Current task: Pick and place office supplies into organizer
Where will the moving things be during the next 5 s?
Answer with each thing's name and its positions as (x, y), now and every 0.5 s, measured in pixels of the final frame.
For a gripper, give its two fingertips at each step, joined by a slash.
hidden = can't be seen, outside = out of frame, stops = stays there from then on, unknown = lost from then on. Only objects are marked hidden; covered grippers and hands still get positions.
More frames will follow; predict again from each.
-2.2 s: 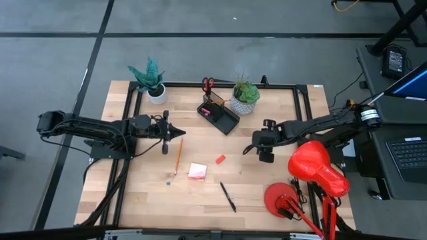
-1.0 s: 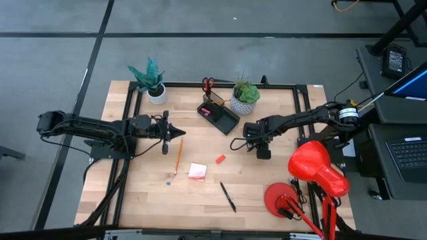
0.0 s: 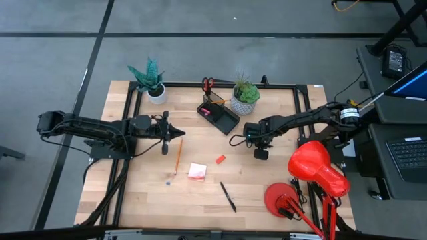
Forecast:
black pen: hidden hidden (245, 141) (228, 140) (220, 137) (221, 126) (219, 115) (216, 106) (212, 97) stops
robot's right gripper: (257, 145)/(258, 143) (254, 143)/(255, 142) (245, 143)/(245, 142) (228, 142)/(228, 141) (220, 138)/(220, 137) (218, 126)/(218, 125) (221, 107)/(221, 106) (212, 94)/(212, 93) (212, 89)/(213, 88) (211, 94)/(212, 93) (211, 95)/(212, 94)

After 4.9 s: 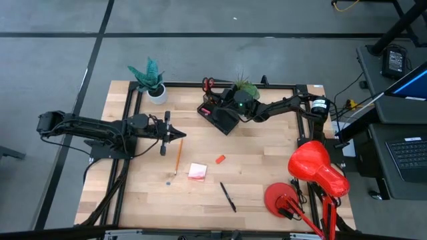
robot's left gripper: (186, 135)/(186, 136) (186, 135)/(186, 136) (186, 135)/(186, 136) (186, 135)/(186, 136) (185, 145)/(185, 145) (181, 158)/(181, 158) (177, 176)/(177, 176) (171, 190)/(171, 190) (168, 183)/(168, 185) (169, 178)/(168, 183) (168, 178)/(168, 182)
robot's right gripper: (211, 95)/(211, 94) (211, 96)/(212, 95) (210, 98)/(213, 94) (208, 101)/(210, 97) (207, 125)/(207, 124) (212, 141)/(212, 140) (214, 153)/(214, 153) (215, 168)/(215, 167) (213, 167)/(213, 167) (212, 167)/(212, 166) (211, 161)/(211, 160)

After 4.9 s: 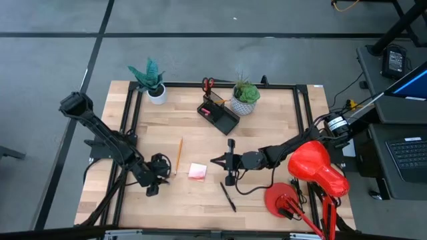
robot's left gripper: (168, 178)/(168, 183) (167, 180)/(167, 185) (168, 181)/(168, 186) (169, 180)/(169, 184) (169, 181)/(168, 185) (168, 182)/(168, 184) (168, 182)/(168, 184) (168, 184)/(168, 184) (171, 186)/(171, 186) (174, 182)/(174, 182) (180, 165)/(180, 165)

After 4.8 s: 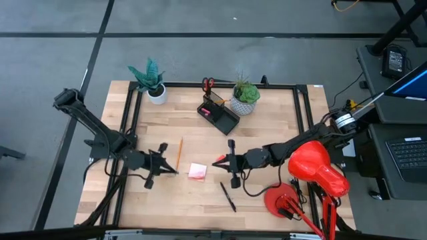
robot's left gripper: (176, 173)/(176, 173) (187, 155)/(187, 155) (199, 137)/(199, 137) (203, 118)/(203, 118) (203, 110)/(203, 110) (205, 110)/(205, 110) (203, 109)/(203, 109) (205, 109)/(205, 109) (205, 107)/(207, 109) (205, 108)/(206, 110) (205, 117)/(205, 117)
robot's right gripper: (213, 164)/(213, 164) (227, 158)/(227, 158) (231, 154)/(231, 154) (230, 144)/(230, 144) (229, 138)/(229, 137) stops

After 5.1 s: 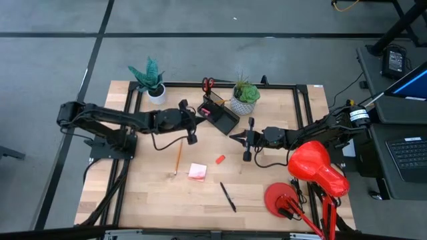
robot's left gripper: (206, 119)/(206, 119) (200, 135)/(200, 135) (187, 144)/(187, 144) (178, 145)/(179, 145) (177, 141)/(180, 143) (176, 146)/(179, 148) (178, 147)/(181, 150) (176, 149)/(179, 151) (171, 152)/(174, 154) stops

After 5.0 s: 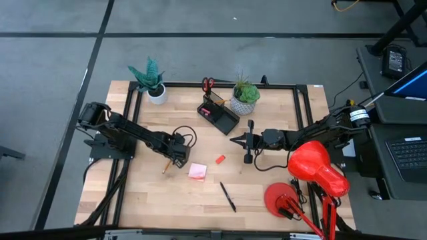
orange pencil: (173, 157) (173, 157) (172, 157) (173, 156) (178, 152) (185, 142) (190, 135) (193, 132) (197, 122) (202, 106) (211, 91)
robot's left gripper: (173, 153)/(175, 155) (173, 155)/(175, 157) (173, 156)/(174, 156) (174, 155)/(175, 156) (180, 152)/(180, 152) (187, 140)/(187, 141) (194, 134)/(194, 134) (195, 131)/(195, 132) (196, 121)/(196, 122) (203, 105)/(204, 106) (212, 90)/(212, 91)

